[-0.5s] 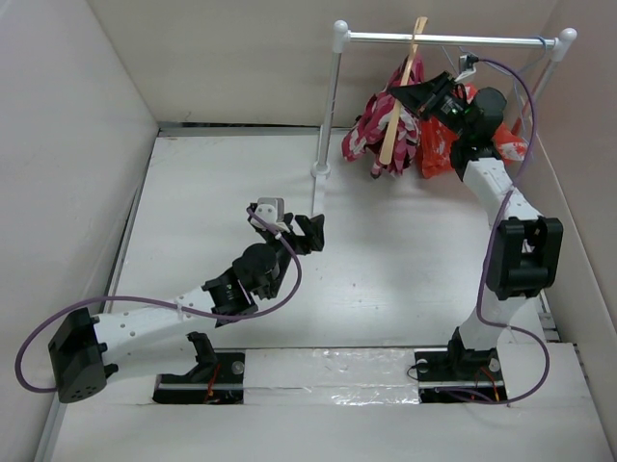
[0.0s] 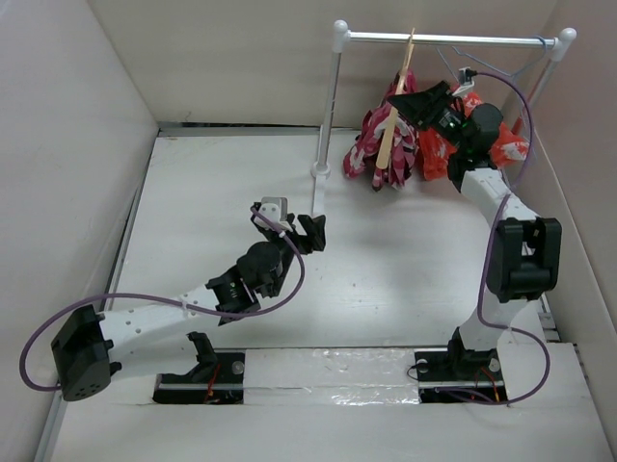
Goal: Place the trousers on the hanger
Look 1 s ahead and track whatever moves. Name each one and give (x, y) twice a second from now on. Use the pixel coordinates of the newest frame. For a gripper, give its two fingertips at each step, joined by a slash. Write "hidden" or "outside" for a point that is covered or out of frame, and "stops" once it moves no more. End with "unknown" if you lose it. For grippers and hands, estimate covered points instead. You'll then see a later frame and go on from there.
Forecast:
pink camouflage trousers: (384, 138) (377, 149) (387, 139)
robot's left gripper: (293, 213)/(323, 215) (298, 216)/(327, 219) (296, 235)/(323, 237)
robot's right gripper: (389, 97)/(393, 104) (405, 124)/(421, 121) (397, 232)/(420, 220)

